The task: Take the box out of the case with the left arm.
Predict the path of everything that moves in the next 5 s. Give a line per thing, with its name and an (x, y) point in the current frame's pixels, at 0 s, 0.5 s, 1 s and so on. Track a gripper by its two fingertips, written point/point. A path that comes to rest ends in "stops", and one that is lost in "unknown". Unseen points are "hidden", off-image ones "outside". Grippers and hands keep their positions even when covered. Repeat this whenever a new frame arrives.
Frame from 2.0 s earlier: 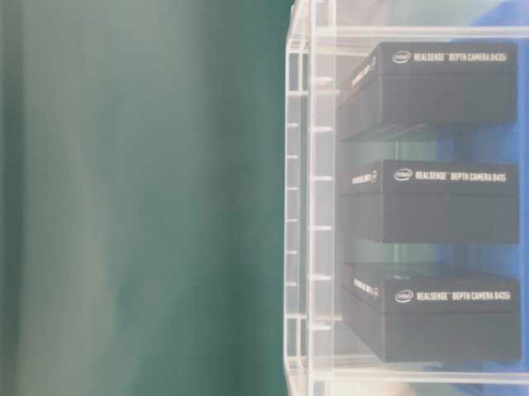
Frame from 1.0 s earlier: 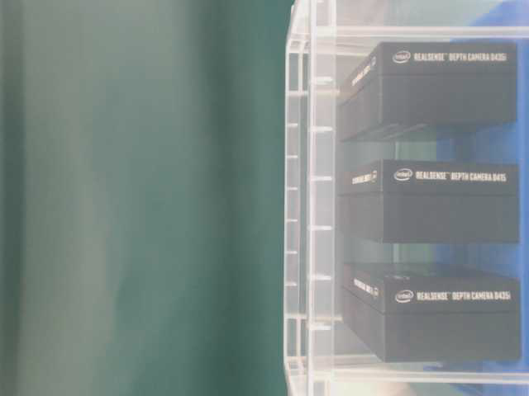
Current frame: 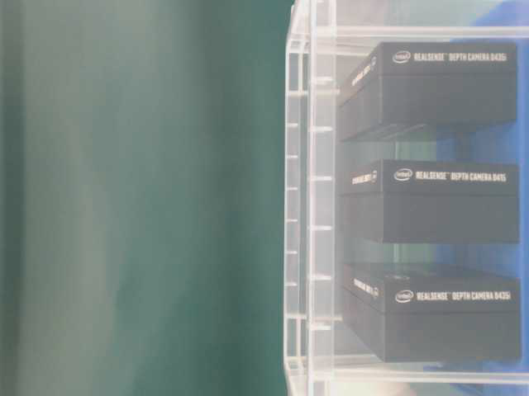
black robot gripper: outside outside outside outside outside outside outside outside outside (155, 379)/(162, 394) (164, 282)/(171, 362)

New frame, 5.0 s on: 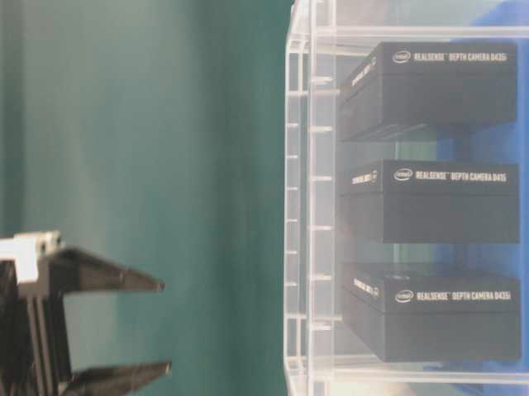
black robot gripper: (163, 286)/(170, 366) (184, 205)/(192, 285) (197, 158)/(207, 237) (200, 153)/(211, 230) (200, 153)/(211, 231) (201, 153)/(212, 231) (239, 157)/(248, 235) (290, 159)/(297, 236) (318, 162)/(324, 239) (351, 167)/(357, 243) (395, 164)/(398, 243)

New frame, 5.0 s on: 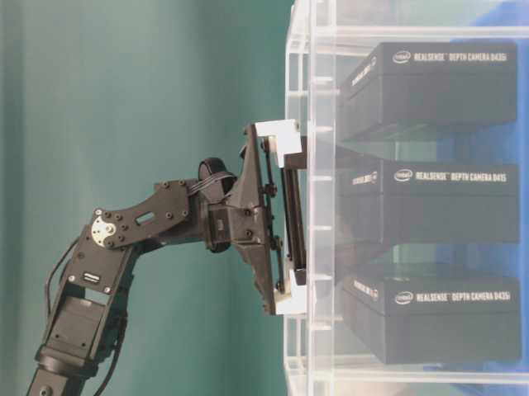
black RealSense D415 box: (430, 201) (430, 207) (430, 207) (338, 205) (219, 179) (163, 193) (163, 193) (163, 193) (163, 193) (162, 191) (147, 168)
black robot gripper: (394, 163)/(398, 243) (399, 172)/(403, 242) (399, 172)/(403, 242) (310, 172)/(314, 242) (193, 154)/(199, 225) (138, 166)/(146, 237) (137, 166)/(145, 237) (137, 166)/(145, 237) (137, 166)/(145, 237) (135, 164)/(143, 236) (113, 140)/(124, 225)

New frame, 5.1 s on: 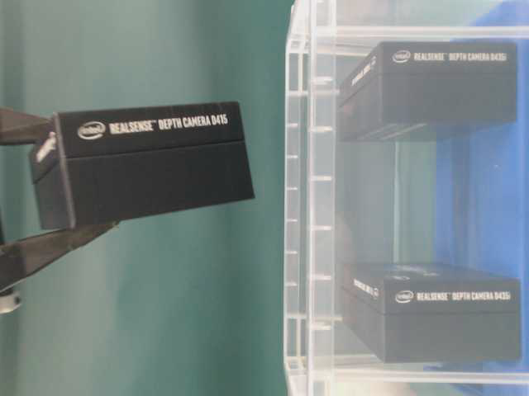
black RealSense D415 box: (143, 163) (105, 154) (152, 156) (319, 169) (483, 221) (511, 247) (516, 233) stops
black robot gripper: (107, 134)/(119, 223) (54, 116)/(71, 243) (81, 115)/(101, 250) (238, 115)/(257, 264) (461, 141)/(469, 307) (527, 159)/(527, 329) (527, 152)/(527, 319) (527, 149)/(527, 317) (463, 141)/(479, 299) (277, 128)/(292, 271) (154, 135)/(180, 270)

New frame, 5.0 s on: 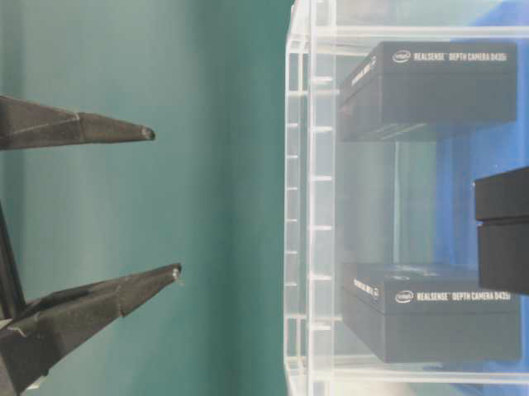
black robot gripper: (154, 134)/(180, 269) (144, 198)/(168, 340) (145, 362)/(168, 394) outside outside outside outside outside outside (208, 360)/(215, 391) (219, 278)/(227, 344)

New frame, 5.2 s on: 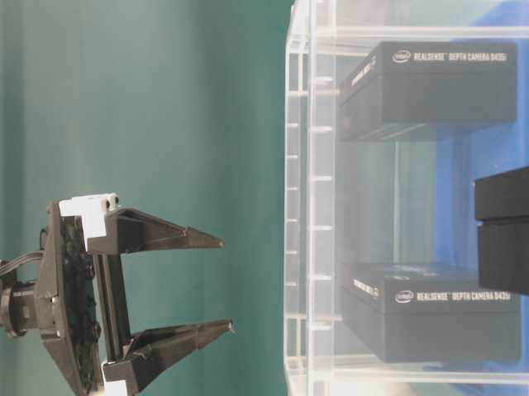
black RealSense D435i box: (431, 313) (431, 313) (431, 313) (431, 313) (431, 313) (431, 313) (431, 313) (431, 312) (420, 309) (371, 301) (321, 293)
black robot gripper: (223, 244)/(232, 324) (226, 247)/(236, 328) (234, 252)/(241, 332) (248, 256)/(254, 336) (293, 265)/(296, 346) (336, 267)/(339, 348) (366, 264)/(369, 345) (384, 265)/(387, 345) (373, 268)/(376, 342) (326, 260)/(330, 335) (278, 251)/(283, 328)

